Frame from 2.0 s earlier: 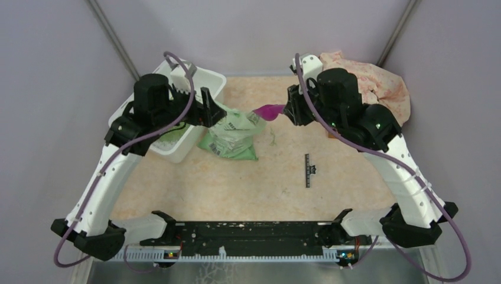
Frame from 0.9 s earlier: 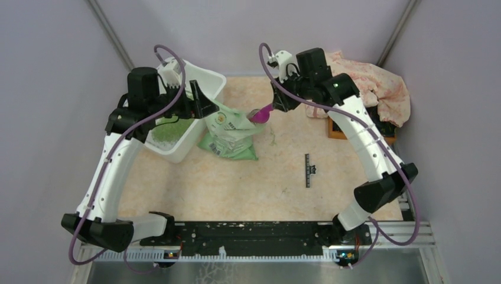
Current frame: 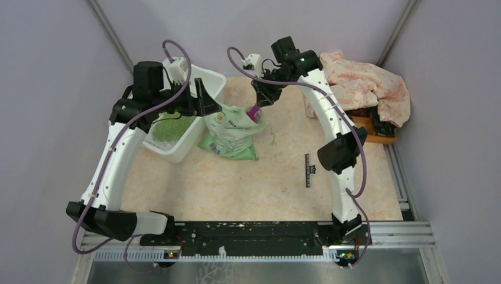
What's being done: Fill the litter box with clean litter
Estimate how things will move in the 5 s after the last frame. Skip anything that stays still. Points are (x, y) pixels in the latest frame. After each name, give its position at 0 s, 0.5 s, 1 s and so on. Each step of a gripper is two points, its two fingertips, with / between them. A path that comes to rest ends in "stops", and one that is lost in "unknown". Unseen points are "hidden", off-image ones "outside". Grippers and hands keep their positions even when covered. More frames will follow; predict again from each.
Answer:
magenta plastic scoop: (254, 112) hidden hidden (251, 129) (259, 130) (268, 131) (274, 131) (273, 132) (274, 130) (270, 125) (243, 112)
robot's left gripper: (206, 107)/(221, 107) (207, 110)/(221, 110) (204, 113)/(219, 114) (201, 113)/(216, 114) (202, 113)/(216, 115) (201, 109)/(215, 111) (204, 107)/(217, 107) (204, 106)/(217, 107) (201, 99)/(217, 99) (171, 103)/(186, 95) (168, 114)/(183, 106)
robot's right gripper: (257, 106)/(258, 103) (244, 129)/(245, 125) (252, 141)/(253, 137) (257, 133)/(259, 129) (274, 138)/(278, 135) (282, 145)/(286, 142) (289, 146)/(294, 143) (288, 148)/(293, 145) (290, 148)/(295, 144) (287, 143)/(292, 140) (269, 128)/(273, 124)

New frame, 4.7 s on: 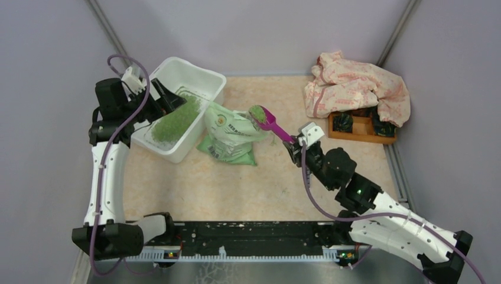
magenta plastic scoop: (268, 122) (230, 107) (196, 94) (188, 95) (196, 101) (215, 90) (247, 102) (268, 122) (265, 128) (261, 128) hidden
robot's left gripper: (169, 108)/(185, 99) (168, 119)/(183, 111) (163, 124)/(179, 116) (157, 128)/(176, 120) (157, 128)/(176, 120) (161, 126)/(178, 119) (168, 118)/(183, 111) (170, 116)/(184, 109) (169, 116)/(184, 109) (170, 121)/(185, 113) (171, 121)/(185, 113)
robot's right gripper: (285, 139)/(290, 136) (256, 121)/(260, 117) (211, 102)/(214, 98) (207, 93)/(208, 88) (210, 103)/(212, 98) (239, 80)/(242, 77) (272, 109)/(275, 104) (291, 128)/(295, 124) (276, 127)/(279, 123) (259, 126)/(261, 122) (249, 131)/(251, 127)

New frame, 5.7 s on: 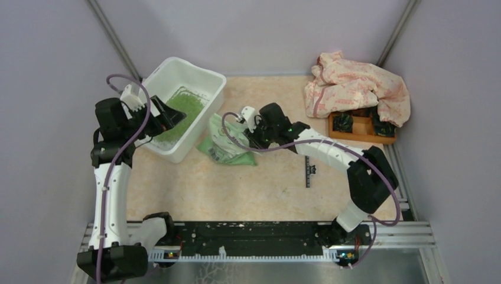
magenta plastic scoop: hidden hidden (259, 134) (267, 135) (271, 133) (272, 134) (274, 130) (257, 118) (232, 105) (196, 93) (193, 101)
robot's left gripper: (169, 121)/(184, 114) (167, 119)/(182, 112) (166, 119)/(182, 113) (166, 119)/(182, 113) (167, 118)/(182, 112) (170, 113)/(183, 106) (170, 109)/(184, 103) (170, 111)/(184, 104) (166, 119)/(181, 113) (161, 128)/(178, 121) (160, 130)/(178, 123)
robot's right gripper: (250, 145)/(253, 141) (257, 144)/(259, 140) (272, 141)/(275, 137) (282, 146)/(286, 142) (288, 146)/(292, 143) (285, 149)/(290, 146) (290, 146)/(295, 143) (284, 141)/(289, 138) (250, 120)/(254, 116) (207, 99)/(210, 94) (205, 105)/(208, 101)

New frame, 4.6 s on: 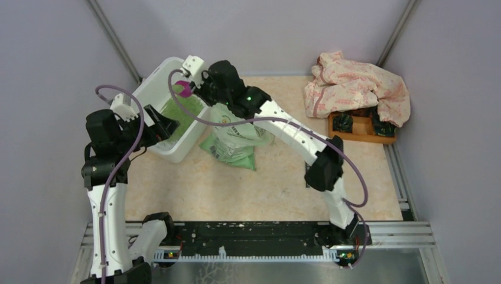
magenta plastic scoop: (186, 89) (195, 105) (193, 103) (193, 100) (219, 91) (249, 106) (268, 130) (266, 137) (261, 134) hidden hidden
robot's left gripper: (160, 129)/(178, 122) (160, 130)/(178, 123) (160, 130)/(178, 123) (160, 130)/(178, 122) (160, 127)/(177, 120) (163, 123)/(180, 115) (168, 124)/(184, 117) (170, 126)/(185, 119) stops
robot's right gripper: (198, 93)/(201, 88) (207, 108)/(209, 104) (206, 107)/(208, 102) (206, 106)/(209, 101) (225, 109)/(228, 104) (273, 111)/(277, 107) (292, 134)/(295, 130) (282, 138)/(285, 134) (262, 129)/(265, 124) (256, 130)/(258, 126) (253, 143)/(255, 139)

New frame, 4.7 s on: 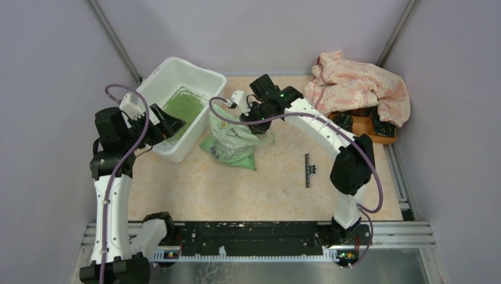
magenta plastic scoop: hidden hidden hidden (261, 128) (267, 131) (272, 130) (270, 128) (255, 123) (216, 98) (197, 87) (196, 104)
robot's right gripper: (253, 133)/(255, 129) (254, 144)/(256, 140) (263, 135)/(266, 131) (277, 138)/(281, 134) (281, 149)/(285, 145) (289, 147)/(293, 144) (287, 149)/(292, 145) (278, 143)/(283, 140) (237, 121)/(241, 117) (204, 78)/(208, 74) (207, 105)/(210, 101)

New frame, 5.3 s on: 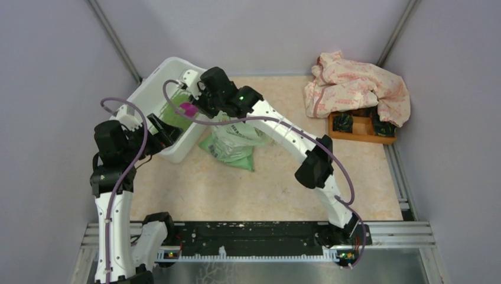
magenta plastic scoop: (190, 109) hidden (189, 99) (189, 101) (198, 104) (237, 100) (266, 116) (274, 132) (261, 133) (257, 133) hidden
robot's left gripper: (165, 137)/(181, 129) (165, 139)/(181, 130) (164, 140)/(180, 131) (163, 138)/(179, 129) (162, 138)/(179, 129) (169, 133)/(184, 125) (180, 128)/(194, 121) (191, 128)/(206, 124) stops
robot's right gripper: (200, 111)/(203, 107) (193, 114)/(195, 109) (198, 110)/(199, 105) (200, 113)/(201, 108) (211, 112)/(213, 107) (262, 91)/(266, 87) (289, 127)/(293, 123) (289, 134)/(293, 130) (266, 130)/(268, 126) (259, 134)/(261, 130) (251, 138)/(252, 134)

